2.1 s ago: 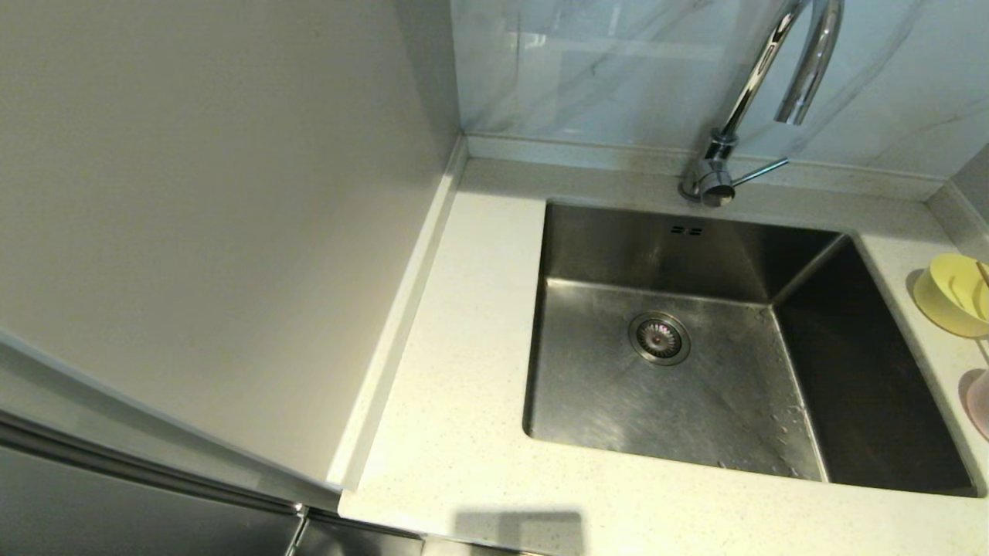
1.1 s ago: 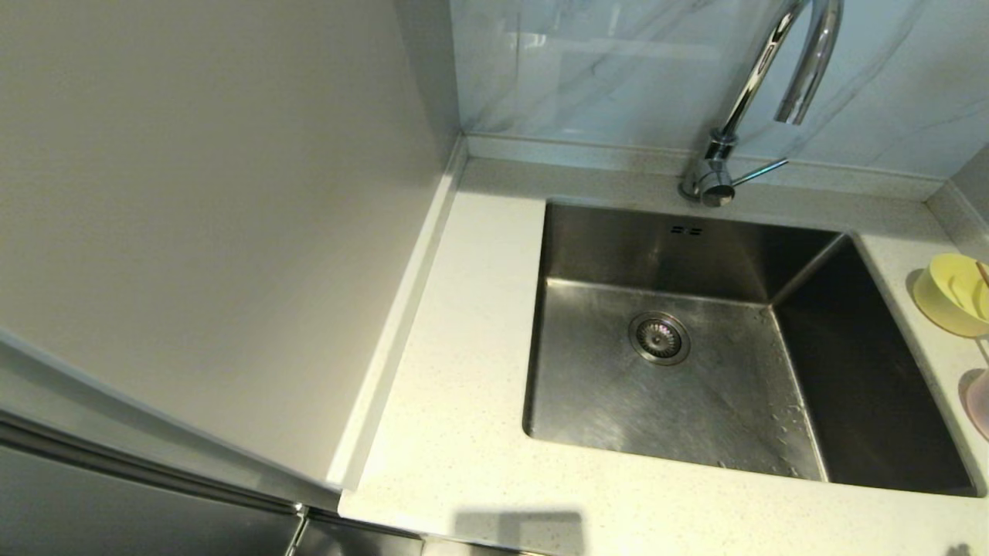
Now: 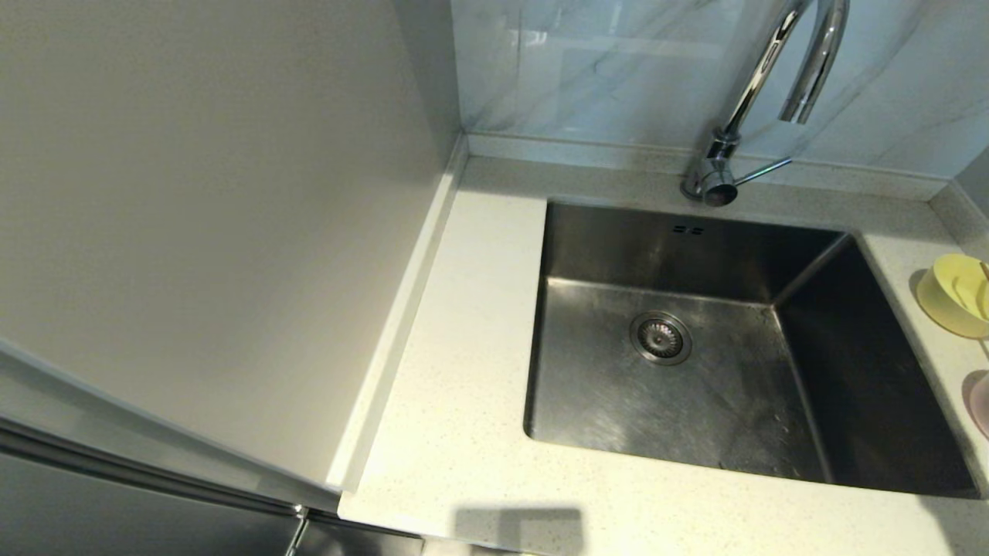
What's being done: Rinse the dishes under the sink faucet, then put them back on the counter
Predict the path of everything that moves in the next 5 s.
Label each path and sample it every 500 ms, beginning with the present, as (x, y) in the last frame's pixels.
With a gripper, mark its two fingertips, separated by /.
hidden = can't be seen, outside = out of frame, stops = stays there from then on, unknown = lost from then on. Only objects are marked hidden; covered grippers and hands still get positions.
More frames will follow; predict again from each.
robot's right gripper: outside outside outside outside outside outside (987, 351)/outside (979, 356)/outside outside outside outside

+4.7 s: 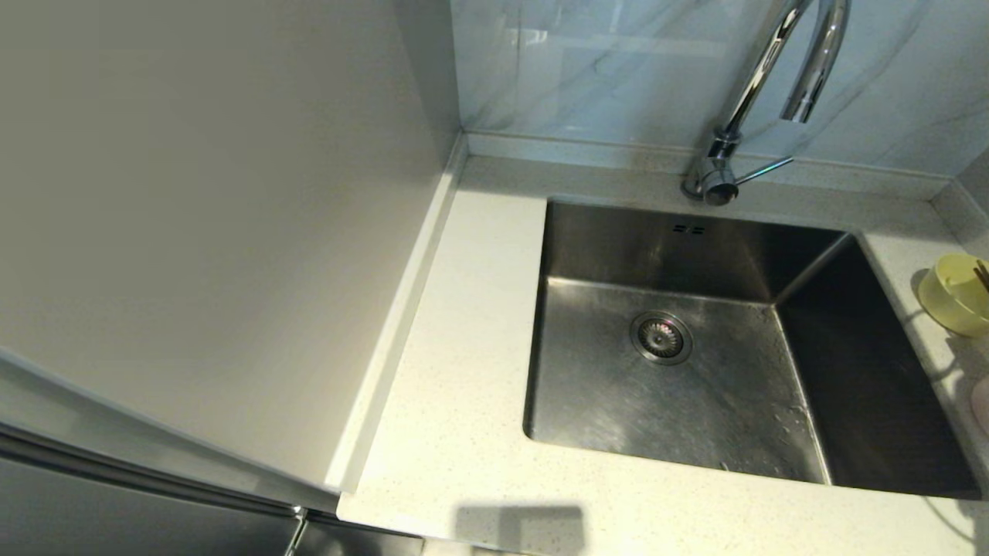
wooden chopsticks: (984, 280) (984, 261) (984, 243) (960, 282) (901, 310) (847, 335) (806, 358) (776, 368) (757, 369) stops
robot's right gripper: outside outside outside (960, 315)/(968, 313) (876, 305)/(885, 303) (827, 330)/(835, 328) (789, 352)/(796, 350) (763, 358)/(769, 356) (750, 363)/(757, 361) (748, 367)/(757, 364) (737, 365)/(774, 356)

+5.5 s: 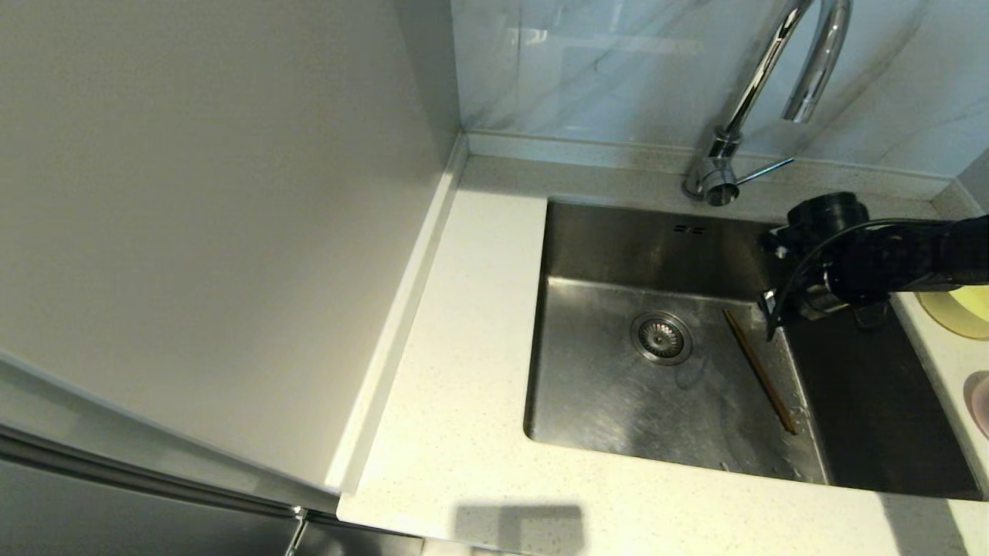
robot's right gripper: (761, 316)/(818, 305) (877, 293)/(960, 279) outside outside (987, 268)/outside (981, 273)/(984, 272) (959, 281)/outside (935, 301)/outside (915, 313)/(986, 300) (921, 311)/(961, 303) (937, 299)/(939, 299)

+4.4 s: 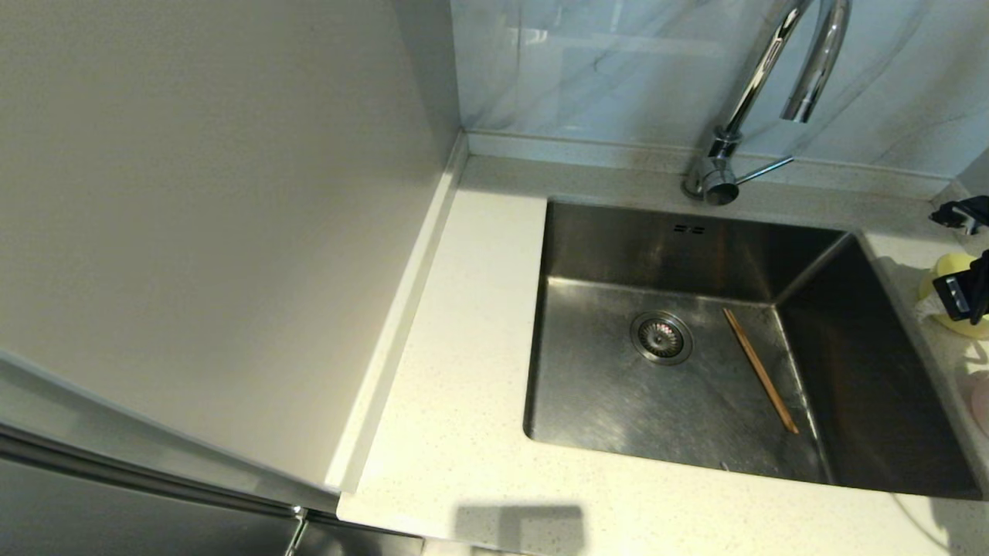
yellow bowl: (961, 295) (969, 299) (949, 269) (876, 264) (780, 291) (726, 316) (722, 338) (722, 350) (726, 352) stops
robot's right gripper: (919, 312)/(965, 303) (941, 304)/(942, 304) (911, 277)/(912, 277) (836, 274)/(838, 274) (743, 305)/(744, 305) (699, 331)/(700, 330) (693, 357)/(694, 356) (692, 362)/(693, 361) (688, 362)/(708, 350) (695, 343)/(735, 323) (751, 298)/(753, 297)

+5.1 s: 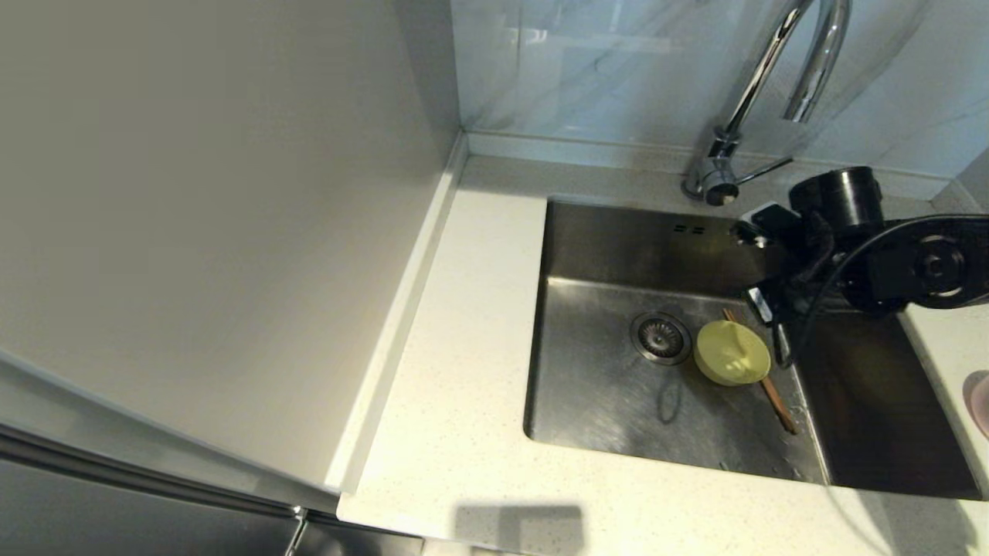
robot's right gripper: (767, 292)/(769, 291) (939, 296)/(941, 295) outside outside outside (975, 419)/outside (951, 405)/outside (948, 397)/outside (985, 404)/(987, 404) outside (982, 398)/(984, 398)

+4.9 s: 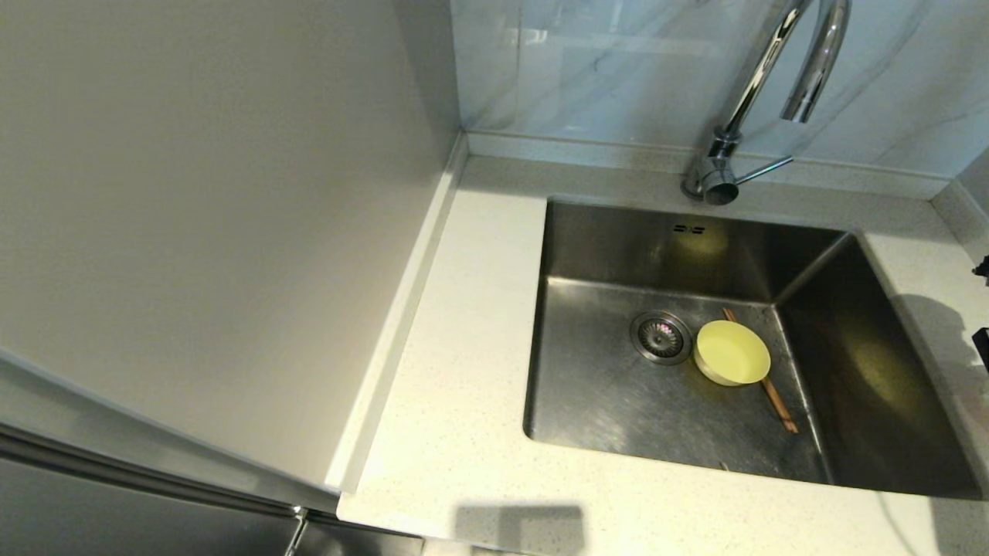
pink bowl: hidden hidden (898, 353) (803, 341) (709, 337) (664, 355) (648, 362) (641, 352) (644, 356) (646, 363) (643, 365)
robot's right gripper: outside (926, 382)/(928, 382) (841, 358)/(842, 357) (753, 353)/(755, 352) (663, 348)/(664, 348) (630, 378)/(631, 377) (616, 380)/(617, 379) (608, 361)/(610, 360) (617, 368)/(618, 367) (619, 375)/(620, 375) (607, 382)/(627, 371)

